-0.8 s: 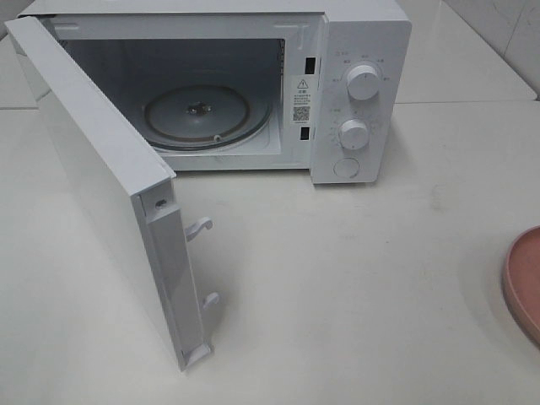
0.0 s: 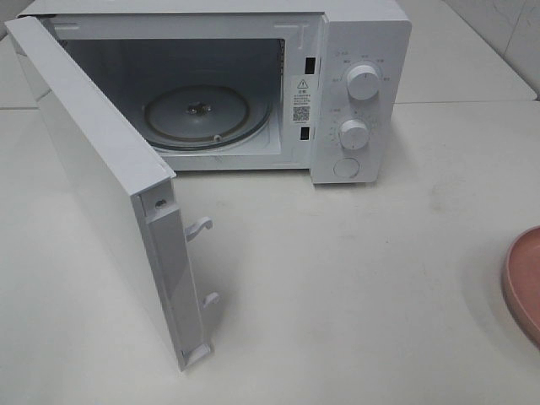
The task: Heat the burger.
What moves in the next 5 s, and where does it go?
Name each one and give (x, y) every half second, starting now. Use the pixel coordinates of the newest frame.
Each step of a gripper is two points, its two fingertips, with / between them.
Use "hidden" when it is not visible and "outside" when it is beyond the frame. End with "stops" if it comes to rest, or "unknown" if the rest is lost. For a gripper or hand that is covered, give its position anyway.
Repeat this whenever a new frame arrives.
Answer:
white microwave door: (115, 181) (115, 181) (115, 181) (115, 181) (115, 181) (115, 181) (115, 181) (118, 180) (148, 157) (170, 131) (175, 112)
black robot gripper: outside outside outside outside outside outside outside (50, 148)/(65, 191) (99, 124)/(120, 164) (155, 106)/(186, 143) (209, 89)/(249, 122)

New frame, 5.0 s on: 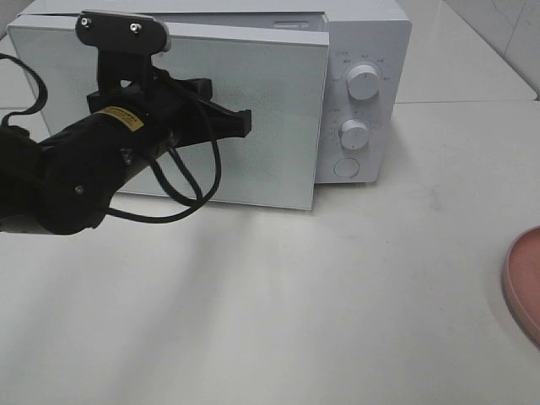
white microwave door: (175, 112) (175, 106) (175, 101) stops
black robot gripper: (209, 89)/(249, 122) (246, 85)/(287, 113) (273, 86)/(315, 111) (290, 107)/(333, 134) (303, 157)/(327, 189) (256, 206)/(262, 237) (120, 218)/(130, 242) (35, 213)/(47, 234) outside outside outside

